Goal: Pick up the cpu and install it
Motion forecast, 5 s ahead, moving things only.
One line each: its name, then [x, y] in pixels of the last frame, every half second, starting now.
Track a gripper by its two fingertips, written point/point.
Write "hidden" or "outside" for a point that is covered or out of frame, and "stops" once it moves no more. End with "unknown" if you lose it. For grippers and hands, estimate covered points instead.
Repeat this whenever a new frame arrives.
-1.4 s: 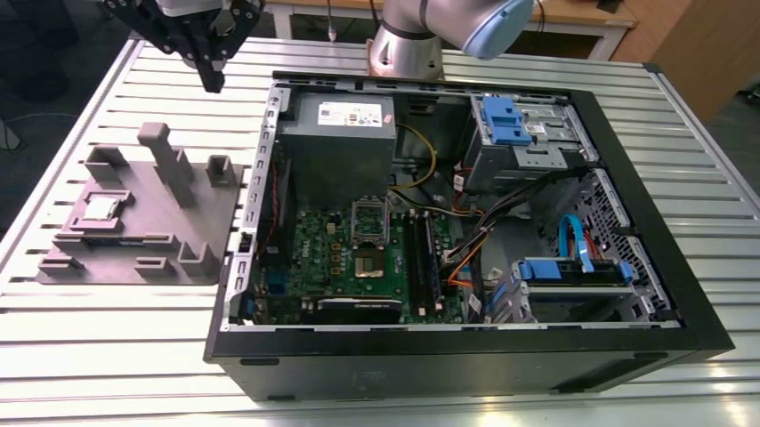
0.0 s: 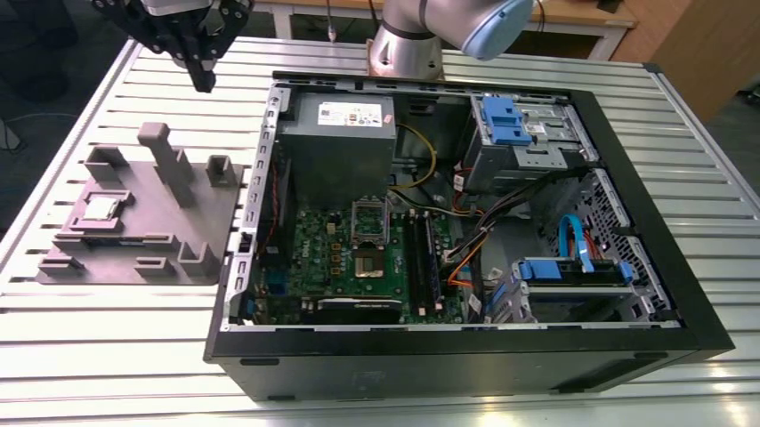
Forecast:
gripper: [207, 93]/[207, 93] [206, 93]/[206, 93] [205, 93]/[205, 93] [204, 93]/[204, 93] [203, 93]/[203, 93] [194, 93]/[194, 93] stops

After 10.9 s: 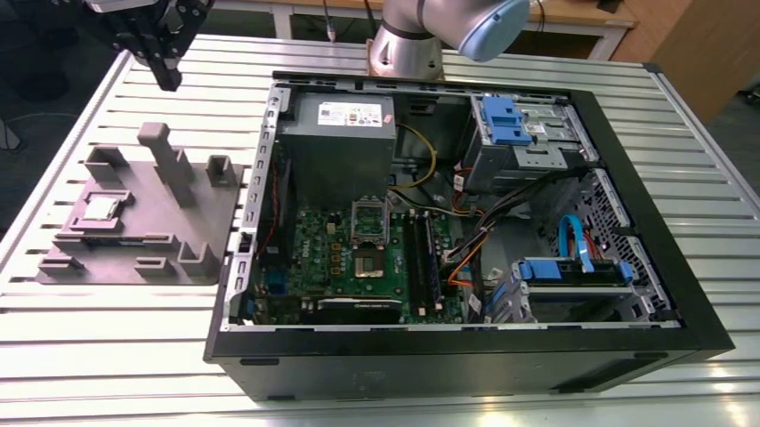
gripper: [173, 92]/[173, 92] [171, 92]/[170, 92] [168, 92]/[168, 92] [166, 92]/[166, 92] [164, 92]/[164, 92] [162, 92]/[162, 92] [160, 92]/[160, 92] [158, 92]/[157, 92] [155, 92]/[155, 92] stops

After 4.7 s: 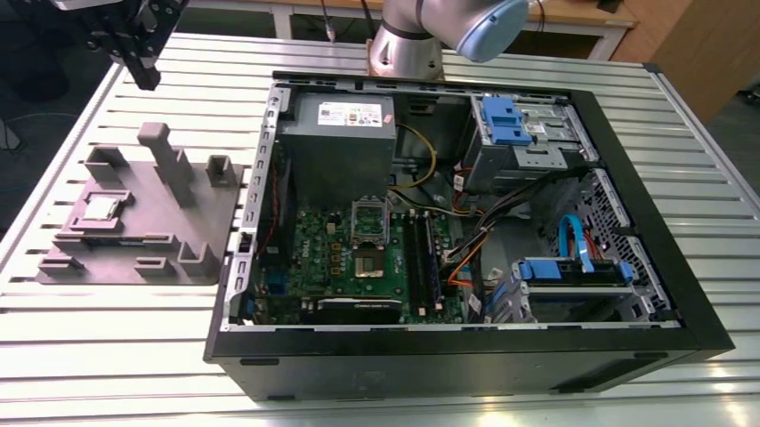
gripper: [152, 92]/[152, 92] [149, 92]/[149, 92] [144, 92]/[144, 92] [139, 91]/[139, 91] [137, 91]/[136, 91] [134, 92]/[133, 92] [131, 92]/[131, 92] [129, 92]/[129, 92] [126, 92]/[126, 92] stops

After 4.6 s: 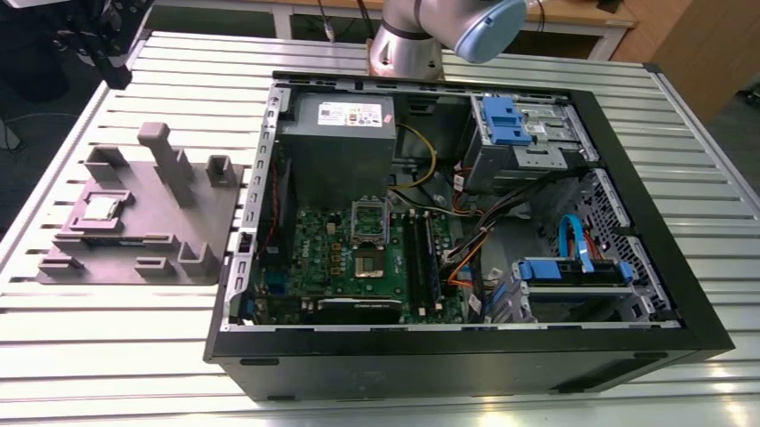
gripper: [123, 92]/[123, 92] [122, 92]/[122, 92] [120, 92]/[120, 92] [117, 91]/[117, 91] [114, 91]/[114, 91] [111, 92]/[111, 91] stops

